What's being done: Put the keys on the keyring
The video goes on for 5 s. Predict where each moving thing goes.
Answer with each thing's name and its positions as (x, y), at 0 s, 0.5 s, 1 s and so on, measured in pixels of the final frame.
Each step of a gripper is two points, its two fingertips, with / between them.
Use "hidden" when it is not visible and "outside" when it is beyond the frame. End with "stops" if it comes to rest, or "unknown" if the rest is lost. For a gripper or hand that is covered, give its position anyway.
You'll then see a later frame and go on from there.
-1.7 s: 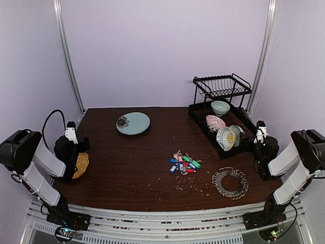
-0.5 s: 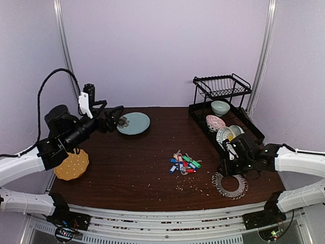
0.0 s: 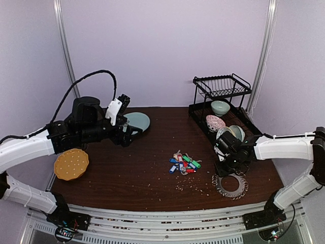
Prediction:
metal disc with keyrings: (230, 184) (230, 184) (226, 186) (195, 177) (162, 168) (155, 168) (151, 162) (159, 168) (159, 164) (156, 163) (152, 162)
left gripper: (142, 131)/(133, 129) (143, 131)/(133, 130) (142, 131)/(133, 130) (144, 137)/(135, 128) (145, 145)/(139, 132) (146, 149)/(145, 141) (148, 148)/(147, 142) (146, 141)/(145, 132) (153, 145)/(153, 141) (153, 145)/(152, 143) (151, 145)/(151, 143)
right gripper: (218, 175)/(222, 176) (216, 176)/(220, 177) (216, 176)/(219, 177) (199, 167)/(200, 169) (171, 154)/(172, 157) (155, 148)/(155, 150) (154, 145)/(154, 147) (153, 143)/(153, 146) (154, 143)/(154, 146) (155, 139)/(154, 145) (156, 134)/(155, 144)

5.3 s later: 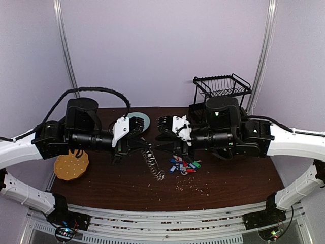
metal disc with keyrings: (152, 160) (150, 169) (151, 167) (151, 168) (148, 163) (149, 164) (153, 163) (154, 163) (140, 160) (148, 170) (150, 170)
left gripper: (151, 146)/(150, 144) (151, 149)/(150, 147) (150, 149)/(149, 146) (145, 148)/(143, 140) (149, 145)/(148, 140) (151, 146)/(150, 141) (151, 145)/(150, 141) (150, 145)/(149, 142) (139, 143)/(138, 141) (145, 154)/(144, 152) (146, 155)/(145, 150)
right gripper: (155, 138)/(154, 148) (153, 144)/(153, 149) (151, 146)/(151, 150) (149, 148)/(150, 150) (152, 142)/(152, 145) (151, 142)/(151, 145) (151, 142)/(151, 145) (152, 142)/(152, 147) (176, 130)/(176, 133) (159, 146)/(158, 155) (153, 149)/(152, 157)

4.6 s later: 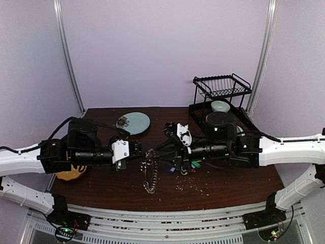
metal disc with keyrings: (150, 171) (150, 169) (151, 167) (149, 168) (149, 168) (147, 168) (145, 167) (143, 167) (142, 168) stops
left gripper: (146, 156)/(146, 154) (145, 154)/(144, 149) (145, 153)/(143, 145) (146, 153)/(145, 147) (147, 152)/(146, 149) (147, 152)/(146, 149) (143, 153)/(143, 150) (139, 154)/(138, 151) stops
right gripper: (155, 148)/(154, 159) (152, 149)/(152, 156) (150, 150)/(150, 154) (149, 150)/(149, 153) (149, 149)/(149, 152) (148, 149)/(149, 152) (157, 147)/(158, 150) (171, 144)/(173, 147) (183, 147)/(186, 151) (188, 159)/(193, 166) (187, 161)/(192, 166)

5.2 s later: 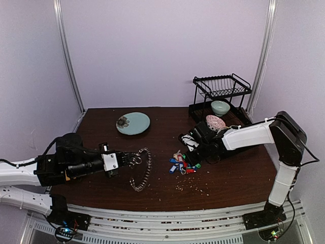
metal disc with keyrings: (141, 169) (140, 168) (140, 168) (144, 172) (146, 173) (147, 171) stops
key with blue tag: (191, 166) (186, 158) (180, 153) (163, 159) (147, 162) (151, 161) (155, 160) (152, 169) (150, 166) (149, 163) (149, 163)
right gripper: (187, 162)/(190, 166) (185, 151)/(187, 154) (181, 144)/(182, 146) (163, 149)/(164, 151) (146, 153)/(147, 155) (150, 151)/(150, 153) (153, 150)/(154, 152) (150, 161)/(151, 163) (148, 157)/(148, 159) (146, 153)/(147, 155) (147, 152)/(147, 154)

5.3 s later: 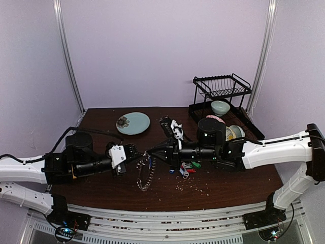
metal disc with keyrings: (146, 170) (147, 165) (142, 160) (144, 162) (144, 160) (145, 160) (145, 161) stops
key with blue tag: (150, 163) (152, 160) (174, 164) (187, 180) (187, 176) (187, 176) (187, 176) (187, 177) (187, 176) (182, 172) (167, 166)
left gripper: (144, 155)/(143, 152) (145, 152)/(144, 149) (143, 144)/(142, 142) (143, 144)/(142, 142) (143, 145)/(142, 142) (143, 146)/(142, 143) (143, 146)/(142, 144) stops
right gripper: (147, 151)/(148, 154) (150, 149)/(151, 151) (172, 155)/(174, 157) (185, 173)/(189, 175) (183, 166)/(187, 168) (187, 166)/(190, 169) (186, 167)/(189, 170) (185, 168)/(188, 171) (184, 168)/(187, 171) (180, 164)/(181, 166) (163, 157)/(164, 159)

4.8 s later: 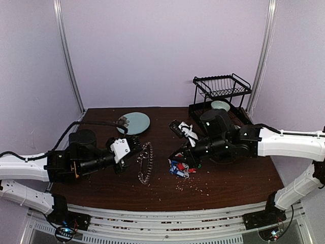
metal disc with keyrings: (145, 163) (146, 164) (145, 164) (146, 161) (147, 159) (154, 153) (163, 183) stops
key with blue tag: (172, 167) (159, 164) (152, 161) (160, 156) (168, 150) (168, 149) (162, 151) (195, 161) (204, 160) (212, 158) (213, 163)
left gripper: (144, 148)/(143, 146) (144, 150)/(143, 147) (145, 150)/(144, 148) (144, 147)/(143, 145) (143, 145)/(142, 142) (150, 136)/(148, 134) (154, 143)/(150, 138) (162, 176)/(157, 173) (180, 183)/(175, 181) (175, 192)/(170, 191) (175, 194)/(169, 193)
right gripper: (168, 158)/(169, 160) (154, 155)/(155, 157) (148, 152)/(149, 154) (157, 147)/(158, 149) (166, 141)/(166, 143) (166, 139)/(167, 141) (162, 141)/(163, 143) (194, 153)/(195, 155) (204, 153)/(205, 155) (211, 152)/(212, 154) (214, 157)/(215, 159)

